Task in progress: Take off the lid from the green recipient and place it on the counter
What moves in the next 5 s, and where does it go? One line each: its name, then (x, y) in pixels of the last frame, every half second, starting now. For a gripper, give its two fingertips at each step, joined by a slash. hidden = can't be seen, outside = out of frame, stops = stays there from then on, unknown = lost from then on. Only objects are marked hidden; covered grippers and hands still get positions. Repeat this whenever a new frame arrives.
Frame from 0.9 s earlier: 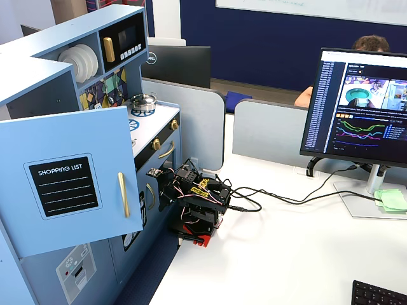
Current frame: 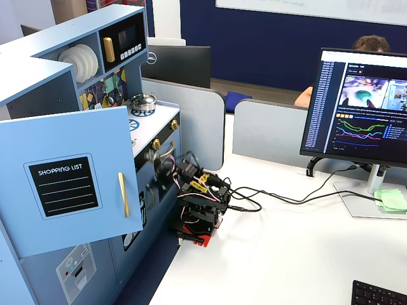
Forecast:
green lid: hidden hidden hidden hidden hidden (98, 103) (130, 100) (132, 123) stops
robot gripper: (159, 202)/(161, 199) (120, 135)/(123, 125) (112, 134)/(117, 121) (109, 130)/(113, 122) (108, 124)/(110, 120) (113, 106)/(116, 102) (136, 106)/(141, 104) (136, 126)/(141, 124) (132, 124)/(143, 120) (147, 144)/(155, 141) (152, 185)/(156, 183)

